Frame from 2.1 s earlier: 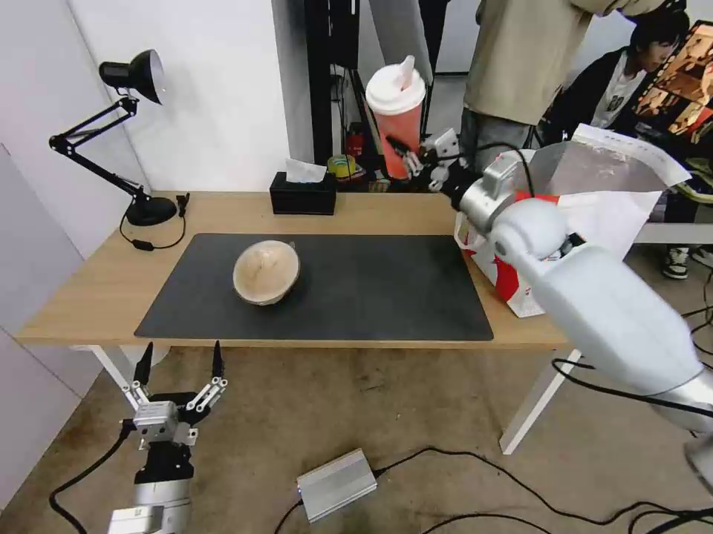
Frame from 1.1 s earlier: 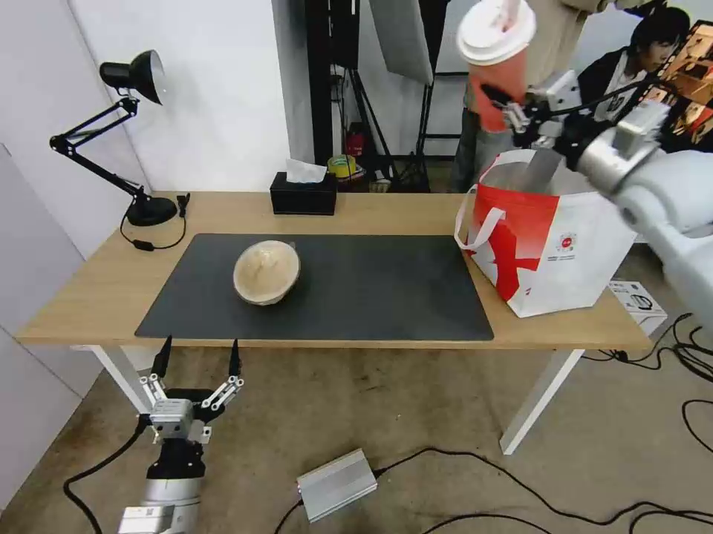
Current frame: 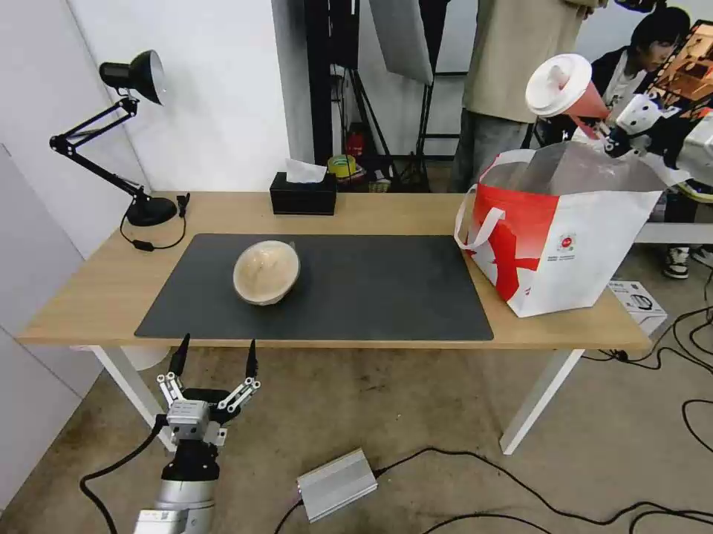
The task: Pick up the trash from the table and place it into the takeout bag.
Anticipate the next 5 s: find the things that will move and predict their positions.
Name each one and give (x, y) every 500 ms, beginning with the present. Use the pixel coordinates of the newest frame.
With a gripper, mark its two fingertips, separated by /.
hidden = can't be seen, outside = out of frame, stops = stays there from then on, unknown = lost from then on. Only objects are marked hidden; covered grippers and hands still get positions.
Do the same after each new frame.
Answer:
red paper cup with white lid: (569, 95) (557, 112) (557, 134) (559, 145) (554, 148) (551, 150) (549, 159) (541, 186) (537, 202) stops
robot's right gripper: (576, 106)/(574, 108) (566, 120)/(565, 122) (575, 137)/(574, 139) (581, 148)/(580, 149) (578, 149)/(577, 151) (575, 150)/(574, 152) (578, 151)/(574, 159) (585, 141)/(570, 174) (597, 137)/(574, 184) (601, 138)/(577, 185) (603, 124)/(572, 173)

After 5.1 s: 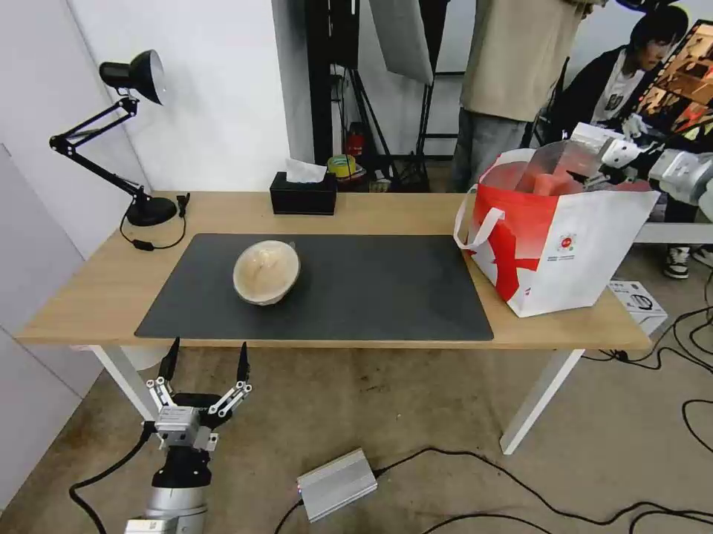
robot's left gripper: (176, 343)/(245, 346) (174, 340)/(244, 344) (170, 337)/(242, 341) (173, 331)/(246, 334) (181, 327)/(254, 332) (190, 327)/(262, 332) (189, 328)/(261, 334) (187, 328)/(259, 333) (184, 327)/(256, 333) (189, 294)/(260, 306) (221, 272)/(280, 295)
robot's right gripper: (603, 117)/(569, 167) (595, 97)/(544, 144) (560, 125)/(502, 154) (555, 192)/(495, 211) (532, 244)/(471, 263) (518, 282)/(458, 303) (506, 303)/(449, 325) (500, 310)/(443, 333) stops

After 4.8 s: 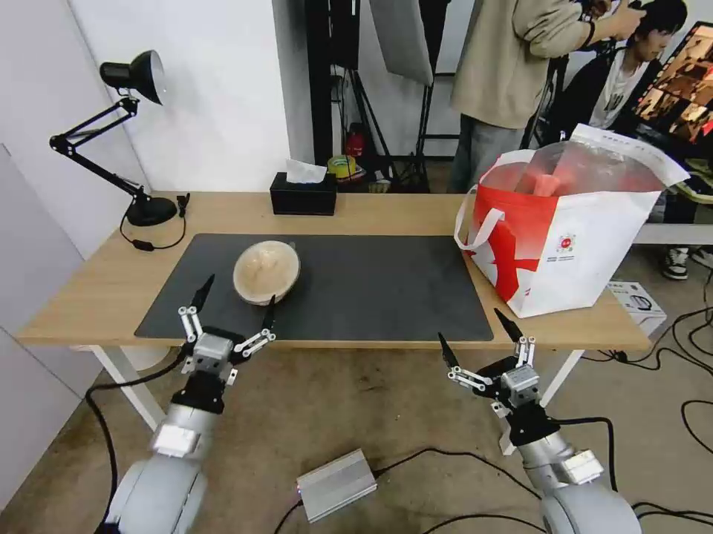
beige disposable bowl: (266, 273) (266, 273) (266, 273) (266, 273) (266, 273) (266, 273) (266, 273) (266, 273) (259, 269) (253, 263) (252, 257)
robot's left gripper: (210, 280)/(274, 299) (244, 259)/(294, 288) (266, 247)/(306, 284) (277, 247)/(308, 287) (277, 245)/(306, 284) (274, 256)/(301, 293) (263, 267)/(289, 304) (255, 273)/(280, 308) (260, 281)/(272, 297) (265, 289)/(266, 289) (265, 285)/(265, 285)

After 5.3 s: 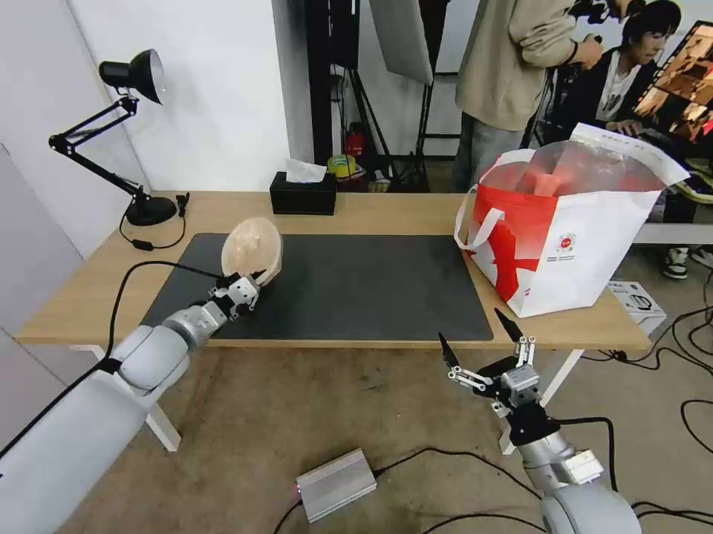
beige disposable bowl: (252, 254) (247, 188) (282, 140) (341, 109) (409, 87) (447, 84) (486, 85) (518, 103) (508, 134) (503, 150) (502, 158)
robot's left gripper: (265, 270)/(266, 270) (259, 212)/(260, 212) (294, 161)/(295, 162) (353, 128)/(354, 129) (417, 119)/(417, 120) (457, 114)/(457, 114) (489, 120)/(489, 120) (510, 135)/(510, 136) (495, 166)/(494, 166) (489, 179)/(489, 180) (487, 185)/(487, 186)

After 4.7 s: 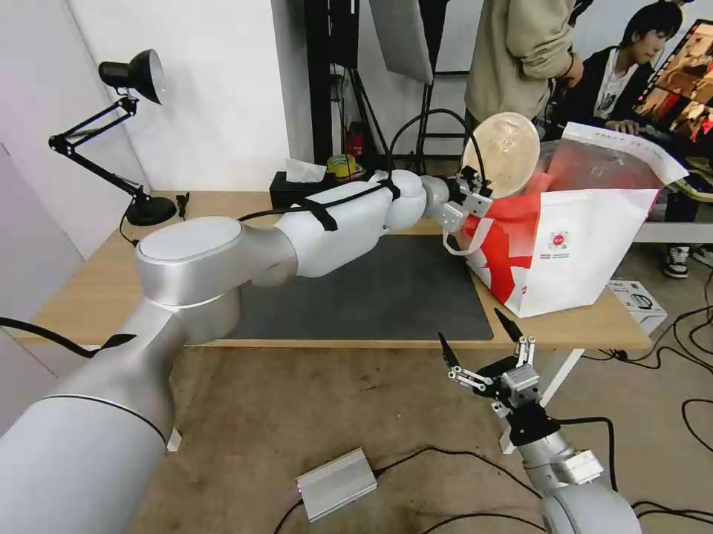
robot's left gripper: (487, 183)/(487, 184) (487, 185)/(487, 186) (493, 176)/(483, 191) (501, 159)/(477, 193) (503, 150)/(476, 190) (508, 109)/(489, 159) (494, 54)/(494, 110) (422, 27)/(461, 68) (332, 63)/(385, 78) (265, 99)/(320, 109) (196, 143)/(257, 156)

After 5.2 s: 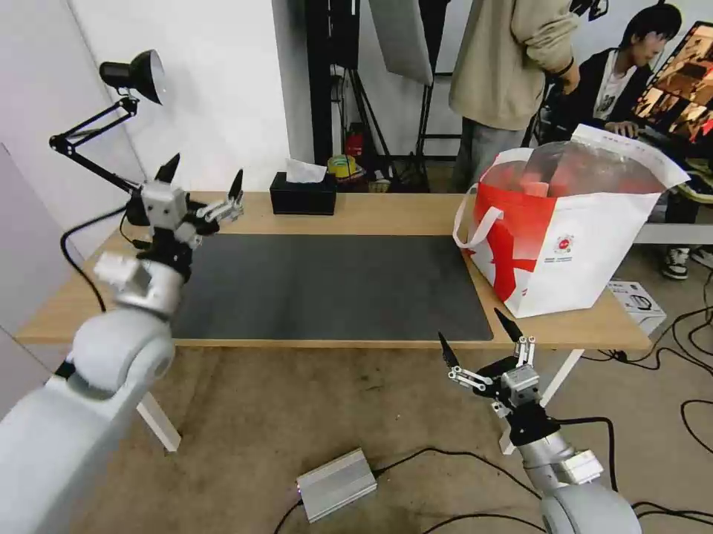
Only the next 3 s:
robot's left gripper: (176, 156)/(242, 172) (150, 224)/(223, 237) (135, 271)/(215, 274) (131, 309)/(211, 308) (137, 340)/(214, 339) (153, 339)/(227, 340) (163, 338)/(236, 341)

